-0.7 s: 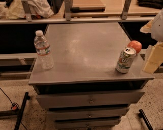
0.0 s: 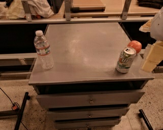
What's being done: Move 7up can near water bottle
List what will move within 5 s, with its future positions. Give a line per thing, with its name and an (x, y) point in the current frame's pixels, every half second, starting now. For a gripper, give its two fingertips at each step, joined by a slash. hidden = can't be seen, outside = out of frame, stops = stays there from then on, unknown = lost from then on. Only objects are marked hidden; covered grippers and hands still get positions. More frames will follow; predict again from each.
7up can: (126, 60) (126, 60) (126, 60) (126, 60) (125, 60) (125, 61) (123, 63) (123, 63) (116, 62) (108, 60) (100, 58)
robot gripper: (143, 70)/(140, 30) (139, 71)/(138, 33) (135, 71)/(136, 36) (131, 72)/(133, 40) (128, 74)/(128, 45) (124, 70)/(125, 49) (122, 66)/(123, 53) (121, 66)/(123, 54) (114, 65)/(116, 53) (105, 63)/(107, 50) (97, 61)/(99, 48)

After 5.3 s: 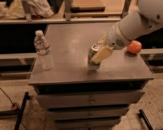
7up can: (95, 56) (90, 57) (85, 57) (81, 57) (76, 56) (72, 56) (68, 56) (65, 57) (64, 57) stops
robot gripper: (92, 60)/(94, 47) (87, 61)/(90, 48) (82, 61)/(85, 48) (77, 60)/(81, 48) (73, 60)/(76, 47) (69, 60)/(72, 47) (65, 60)/(68, 47) (62, 60)/(65, 47) (60, 60)/(64, 48) (61, 61)/(64, 48) (65, 66)/(66, 45)

